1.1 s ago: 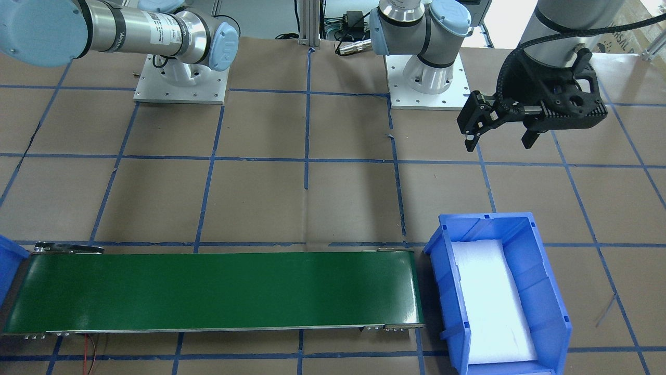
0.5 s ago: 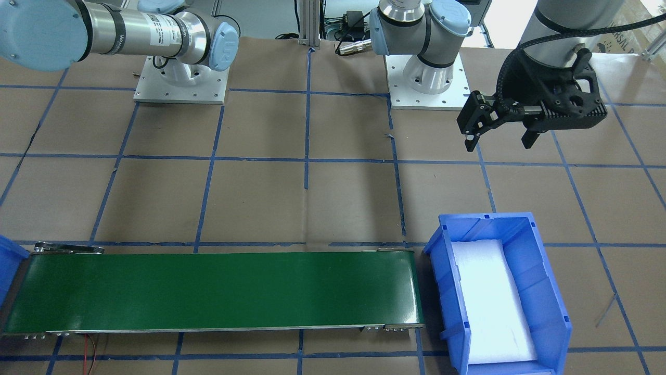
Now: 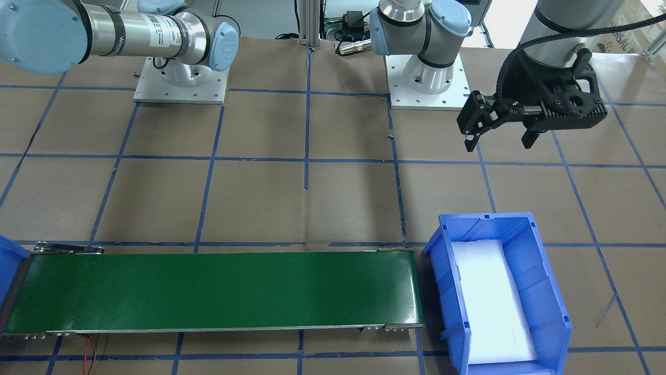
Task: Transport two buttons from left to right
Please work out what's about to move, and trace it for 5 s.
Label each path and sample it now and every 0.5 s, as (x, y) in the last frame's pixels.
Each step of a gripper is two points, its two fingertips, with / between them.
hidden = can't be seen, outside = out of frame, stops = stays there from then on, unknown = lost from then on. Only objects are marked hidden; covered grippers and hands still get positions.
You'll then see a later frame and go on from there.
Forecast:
robot's right gripper: outside outside outside outside outside outside outside (84, 337)/(49, 348) (181, 277)/(151, 282) (184, 184)/(158, 187) (175, 148)/(137, 151)

